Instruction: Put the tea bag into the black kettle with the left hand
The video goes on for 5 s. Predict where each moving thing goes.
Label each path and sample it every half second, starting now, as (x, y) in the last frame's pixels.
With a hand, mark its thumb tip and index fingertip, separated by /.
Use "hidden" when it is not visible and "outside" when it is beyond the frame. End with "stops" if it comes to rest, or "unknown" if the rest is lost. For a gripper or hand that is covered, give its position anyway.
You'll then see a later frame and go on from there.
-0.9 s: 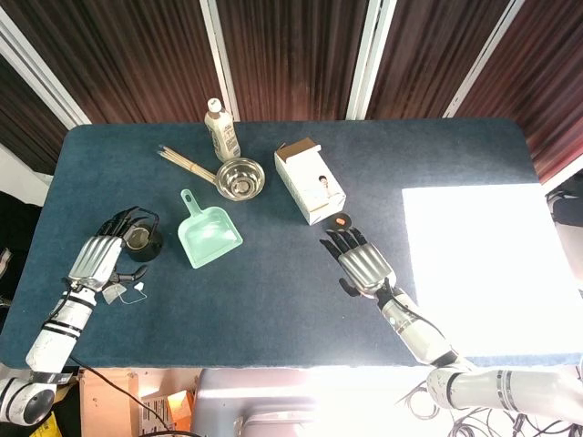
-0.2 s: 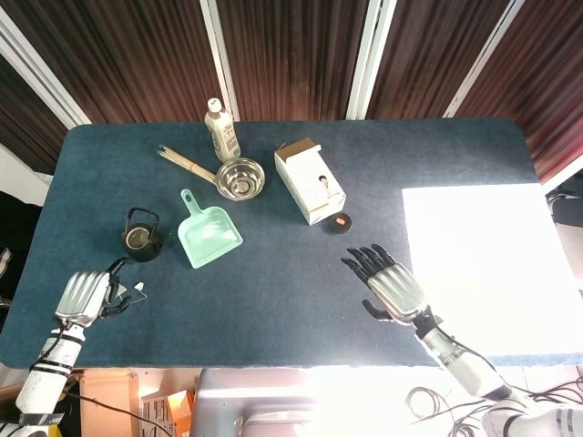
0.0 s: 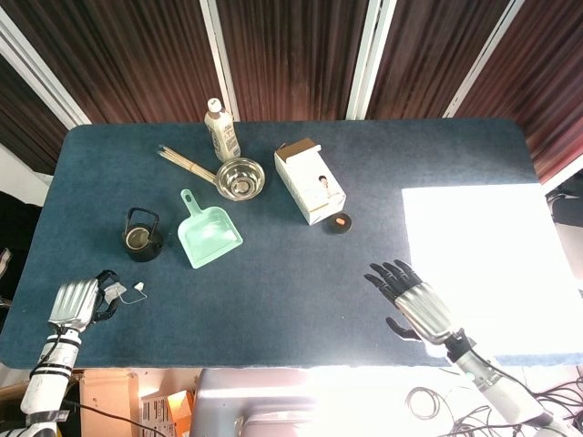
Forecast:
white tea bag: (114, 292) (114, 292) (114, 292) hidden hidden hidden hidden (134, 251) (138, 231) (143, 225) (146, 219)
left robot hand: (116, 301)/(118, 279) (131, 304)/(135, 282) (140, 295)/(138, 277) (141, 292)/(140, 280) (141, 290)/(142, 283) (140, 289)/(140, 285) (127, 269)/(128, 265) (105, 225)/(105, 220) (100, 206)/(99, 201) (110, 206)/(108, 201) (117, 209)/(117, 205)
right robot hand: (387, 319)/(364, 275) (409, 317)/(390, 272) (410, 312)/(393, 269) (413, 312)/(395, 267) (416, 311)/(398, 267) (418, 311)/(399, 267) (418, 311)/(400, 268) (419, 310)/(402, 267) (422, 308)/(406, 264) (428, 306)/(413, 261) (433, 303)/(419, 260)

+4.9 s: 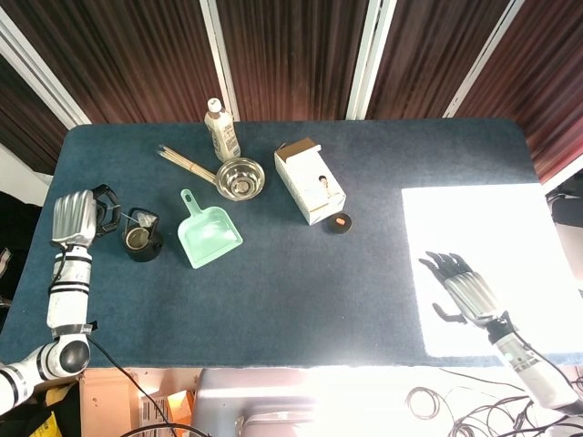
white tea bag: (146, 219) (147, 218) (121, 257) (129, 243) (136, 234) (138, 239) stops
left robot hand: (118, 208)/(118, 204) (115, 213)/(115, 208) (108, 214)/(108, 208) (109, 212)/(109, 207) (111, 217)/(111, 212) (118, 249)/(118, 244) (137, 310)/(140, 256) (131, 279)/(132, 255) (126, 262)/(129, 249) (128, 263)/(130, 245) (133, 260)/(126, 252)

